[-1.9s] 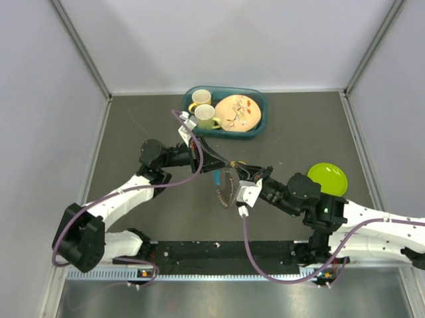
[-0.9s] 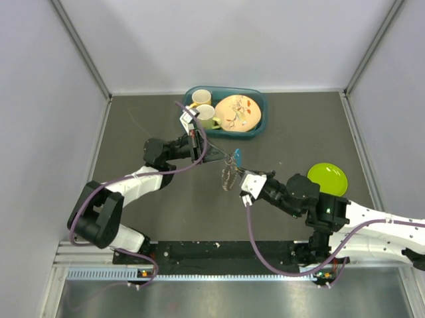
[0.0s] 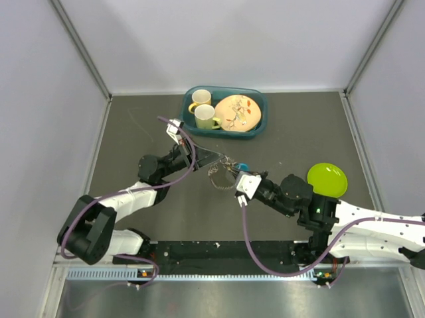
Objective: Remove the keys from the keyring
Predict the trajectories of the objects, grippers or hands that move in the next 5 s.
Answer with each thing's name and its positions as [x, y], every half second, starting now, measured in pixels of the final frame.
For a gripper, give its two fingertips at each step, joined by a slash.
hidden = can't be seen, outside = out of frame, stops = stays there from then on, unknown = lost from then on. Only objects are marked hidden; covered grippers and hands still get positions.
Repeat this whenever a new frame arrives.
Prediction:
large keyring with blue grip and small rings: [226, 174] [222, 165] [218, 169] [213, 173] [212, 175] [225, 179] [229, 184] stops
key with yellow tag: [232, 169] [227, 168] [224, 167] [220, 167] [219, 166] [228, 168] [236, 170] stops
robot's left gripper: [223, 153]/[223, 153] [217, 151]/[217, 151] [215, 149]/[215, 149] [214, 148]/[214, 148] [210, 147]/[210, 147] [212, 156]/[212, 156] [216, 154]/[217, 160] [217, 163]/[219, 171] [224, 164]/[226, 174] [231, 167]/[233, 176] [233, 168]/[233, 172]
robot's right gripper: [230, 170]/[230, 169] [225, 168]/[225, 168] [221, 168]/[221, 167] [217, 168]/[217, 167] [214, 166]/[214, 166] [226, 168]/[227, 168] [235, 168]/[236, 168] stops

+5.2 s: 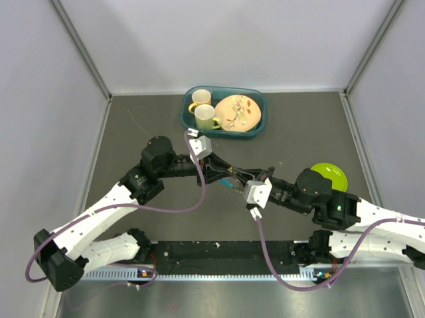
large keyring with blue grip and small rings: [233, 183] [225, 186] [231, 187] [234, 188] [231, 186] [228, 180] [230, 182] [226, 181] [224, 175] [225, 180] [226, 180]
key with yellow tag: [233, 170] [233, 170] [236, 168] [243, 172] [241, 172] [236, 172] stops
robot's left gripper: [232, 167]/[233, 172] [232, 168]/[233, 172] [233, 170]/[233, 170] [233, 165]/[233, 165] [233, 162]/[233, 162] [229, 161]/[229, 161] [228, 160]/[228, 160] [226, 159]/[226, 159] stops
robot's right gripper: [232, 169]/[232, 169] [233, 169]/[233, 169] [236, 167]/[236, 167] [244, 172]/[244, 171] [241, 173]/[241, 172] [236, 172]/[236, 171] stops

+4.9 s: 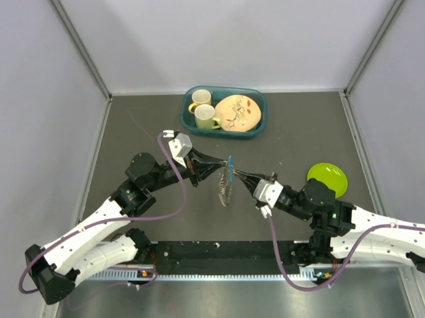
large keyring with blue grip and small rings: [226, 181] [225, 179] [224, 178] [224, 179] [228, 180] [233, 187] [233, 196] [231, 202] [231, 200] [231, 197] [228, 197]
key with yellow tag: [235, 172] [236, 170] [235, 170] [235, 168] [233, 164] [231, 171] hidden [234, 183] [235, 180] [235, 179] [231, 177]
robot's left gripper: [224, 160]/[224, 160] [223, 161]/[223, 161] [223, 164]/[223, 164] [223, 167]/[223, 167] [228, 169]/[228, 169] [234, 176]/[234, 176] [234, 183]/[234, 183] [233, 189]/[233, 189] [231, 187]/[231, 187] [231, 184]/[231, 184] [229, 183]/[229, 183]
robot's right gripper: [235, 172]/[235, 172] [236, 171]/[237, 171] [238, 170]/[238, 170] [237, 166]/[237, 166] [235, 163]/[236, 163] [232, 171]/[232, 170] [228, 173]/[228, 173] [224, 161]/[227, 152] [264, 153]/[269, 147] [241, 187]/[242, 183] [237, 186]/[238, 183]

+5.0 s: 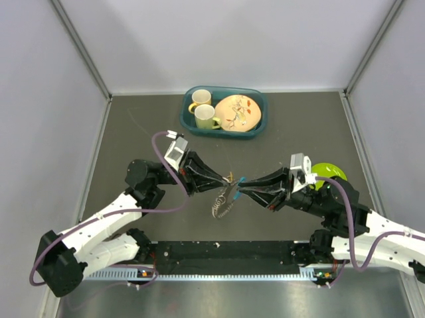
large keyring with blue grip and small rings: [228, 197] [228, 196] [229, 192] [229, 193] [228, 193] [228, 194] [229, 195] [225, 197] [227, 197] [240, 193] [237, 196]
key with yellow tag: [230, 177] [230, 176] [230, 176] [230, 176] [231, 176] [231, 176] [230, 176] [229, 175] [227, 177] [234, 193] [234, 192]
robot's left gripper: [229, 183]/[229, 183] [230, 182]/[230, 182] [230, 181]/[230, 181] [230, 181]/[230, 181] [230, 181]/[230, 181] [229, 181]/[229, 181] [229, 182]/[229, 182] [227, 183]/[227, 183] [228, 177]/[227, 186] [222, 165]/[224, 179] [228, 174]/[227, 185]
robot's right gripper: [237, 187]/[238, 183] [232, 187]/[233, 184] [230, 185]/[231, 182] [234, 185]/[236, 181] [230, 186]/[232, 181] [230, 185]/[231, 181] [229, 184]/[230, 180] [227, 183]/[227, 183] [230, 184]/[230, 183] [240, 182]/[240, 182] [239, 184]/[240, 183]

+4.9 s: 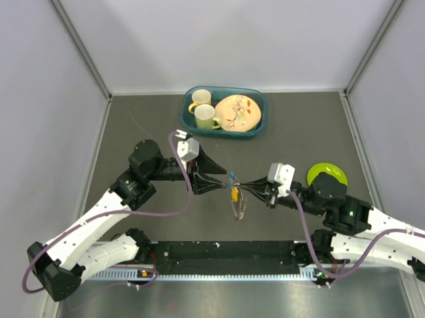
large keyring with blue grip and small rings: [237, 196] [235, 195] [234, 193] [237, 192] [240, 190] [241, 187] [241, 186] [232, 192] [233, 193] [236, 190] [236, 190]
key with yellow tag: [234, 193] [232, 190] [230, 189] [231, 189] [233, 188] [236, 189] [236, 189] [231, 185] [230, 187] stops
robot's left gripper: [227, 173]/[227, 185] [230, 177]/[229, 188] [232, 181]/[232, 187] [232, 184]/[232, 184] [233, 184]/[233, 184] [237, 184]/[237, 184] [238, 183]/[237, 184] [228, 173]/[229, 180] [229, 174]/[229, 180] [231, 177]/[231, 182] [233, 181]/[233, 182]
robot's right gripper: [240, 184]/[240, 183] [238, 182]/[239, 182] [237, 182]/[237, 182] [237, 180]/[237, 180] [238, 178]/[238, 178] [238, 174]/[238, 174] [236, 173]/[236, 173] [237, 175]/[237, 174] [236, 177]/[236, 176] stops

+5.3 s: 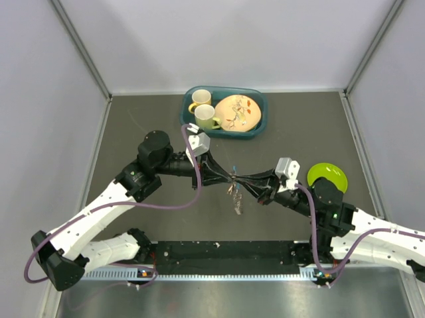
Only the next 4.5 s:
large keyring with blue grip and small rings: [236, 191] [229, 182] [222, 174] [216, 172] [207, 175] [200, 169] [199, 167] [196, 170] [195, 173] [197, 174]
key with yellow tag: [230, 189] [225, 183] [218, 177] [212, 170] [208, 166] [207, 165] [207, 165] [206, 164] [208, 165] [209, 166]
robot's left gripper: [233, 180]/[233, 180] [229, 172]/[229, 172] [220, 171]/[220, 171] [215, 163]/[215, 163] [205, 158]/[205, 158] [204, 158]/[204, 158] [205, 158]/[205, 158] [203, 158]/[203, 158] [203, 162]/[203, 162] [204, 164]/[204, 164]
robot's right gripper: [234, 176]/[234, 176] [238, 177]/[245, 166] [224, 190]/[231, 179] [215, 183]/[222, 173] [214, 183]/[221, 173] [206, 177]/[213, 167] [200, 168]/[209, 159] [204, 162]/[206, 161] [207, 164]/[207, 164] [209, 166]/[210, 166]

